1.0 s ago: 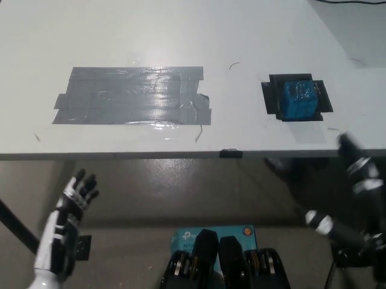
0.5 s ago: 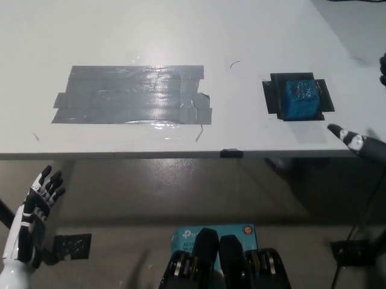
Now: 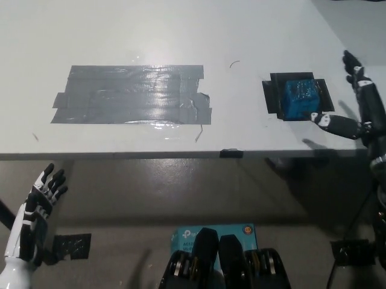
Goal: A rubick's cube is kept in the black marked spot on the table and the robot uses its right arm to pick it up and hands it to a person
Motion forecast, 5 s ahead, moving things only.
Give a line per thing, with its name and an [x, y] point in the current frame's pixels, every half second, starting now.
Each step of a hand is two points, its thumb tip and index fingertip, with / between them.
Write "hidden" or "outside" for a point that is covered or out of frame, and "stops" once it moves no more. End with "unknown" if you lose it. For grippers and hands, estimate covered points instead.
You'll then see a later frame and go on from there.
blue cube: [301, 99] [301, 99] [301, 99] [301, 99] [302, 96] [304, 88] [309, 78] [314, 49] [308, 28] [291, 19] [264, 17]
left robot hand: [34, 193]/[52, 164] [35, 192]/[55, 160] [57, 200]/[76, 172] [63, 202]/[83, 174] [65, 201]/[85, 174] [65, 199]/[85, 171] [66, 196]/[86, 168] [67, 194]/[86, 165] [68, 196]/[88, 168] [71, 200]/[90, 173] [73, 198]/[92, 170]
right robot hand: [303, 115]/[346, 51] [278, 114]/[316, 58] [275, 108]/[310, 56] [273, 107]/[307, 59] [279, 99]/[308, 62] [292, 78]/[312, 60] [300, 66]/[319, 49] [307, 34]/[326, 18] [302, 10]/[322, 0] [282, 5]/[306, 0] [251, 6]/[273, 0]
human hand: outside outside outside outside outside outside outside outside outside [209, 42]/[231, 95] [209, 58]/[237, 108]

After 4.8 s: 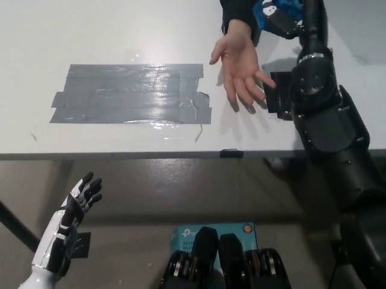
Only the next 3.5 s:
blue cube: [278, 10] [242, 28] [238, 62] [227, 55] hidden hidden hidden hidden
left robot hand: [72, 200]/[92, 172] [74, 195]/[93, 167] [77, 191]/[96, 163] [79, 190]/[98, 162] [80, 190]/[98, 163] [82, 193]/[99, 165] [88, 198]/[99, 165] [85, 193]/[95, 161]
right robot hand: [267, 0]/[291, 0] [227, 15]/[247, 1] [225, 48]/[236, 33] [213, 78]/[245, 34] [230, 76]/[263, 21] [248, 91]/[285, 31] [276, 167]/[323, 121] [315, 195]/[360, 137]
human hand: [211, 63]/[236, 111] [207, 51]/[239, 103] [223, 48]/[232, 88] [213, 40]/[215, 78] outside outside outside outside

